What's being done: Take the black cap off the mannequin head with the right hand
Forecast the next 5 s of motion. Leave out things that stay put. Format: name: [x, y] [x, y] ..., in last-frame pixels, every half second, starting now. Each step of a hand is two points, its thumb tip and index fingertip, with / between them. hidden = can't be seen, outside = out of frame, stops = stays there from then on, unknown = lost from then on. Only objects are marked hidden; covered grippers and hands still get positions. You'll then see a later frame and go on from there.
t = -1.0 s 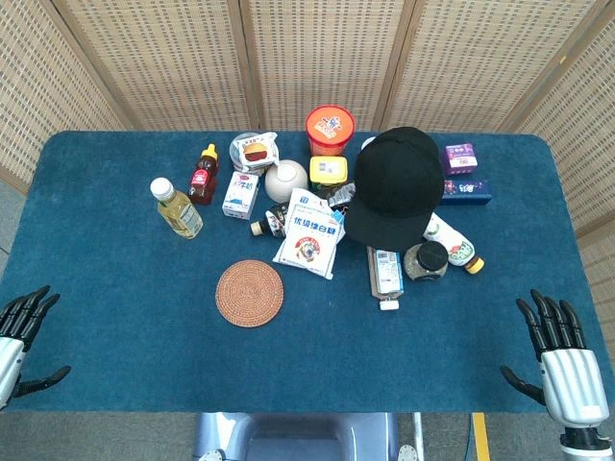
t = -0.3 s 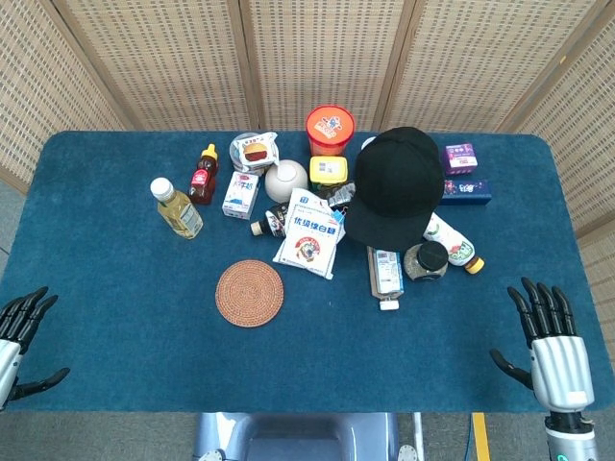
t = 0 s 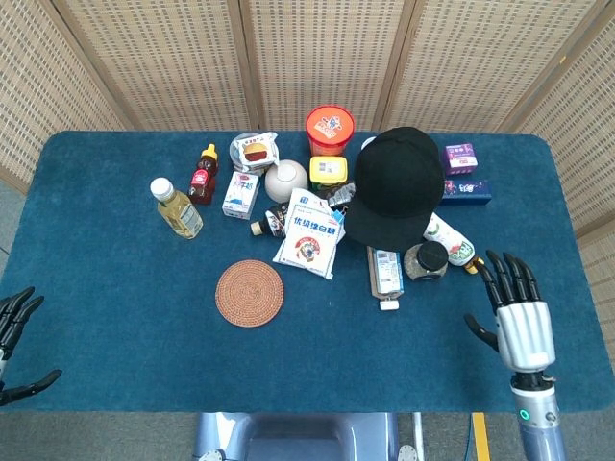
black baseball cap: [396, 187] [396, 187] [396, 187] [396, 187] [396, 187] [394, 187] [396, 180] [406, 160] [448, 115] [434, 106] [349, 150]
left robot hand: [61, 372]/[43, 298] [61, 370]/[45, 295] [62, 371]/[47, 295] [60, 372]/[48, 296] [60, 373]/[48, 297] [62, 372]/[50, 297] [62, 373]/[52, 298] [62, 374]/[52, 299] [65, 376]/[56, 301] stops
right robot hand: [466, 316]/[476, 262] [430, 284]/[427, 240] [409, 264]/[401, 228] [400, 250]/[389, 222] [393, 242]/[384, 218] [392, 237]/[382, 221] [393, 222]/[380, 209] [406, 192]/[395, 179] [436, 148]/[425, 133] [424, 147]/[413, 133] [344, 205]/[330, 194]

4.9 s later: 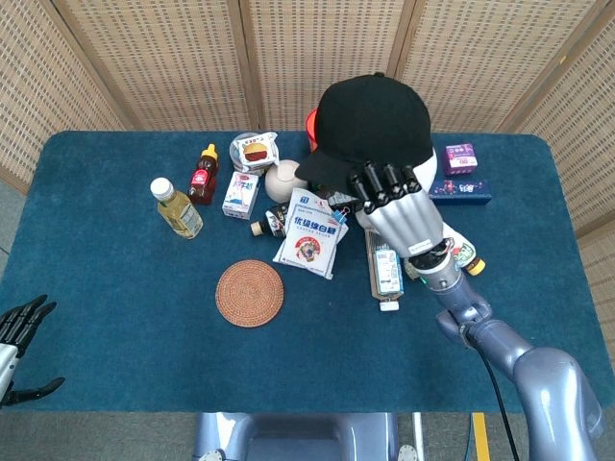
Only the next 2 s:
black baseball cap: [368, 134] [312, 184] [321, 204] [321, 215] [316, 231]
right robot hand: [368, 190]/[353, 177] [297, 239]/[285, 231] [305, 252]/[294, 245] [303, 265]/[293, 251] [311, 274]/[301, 252]

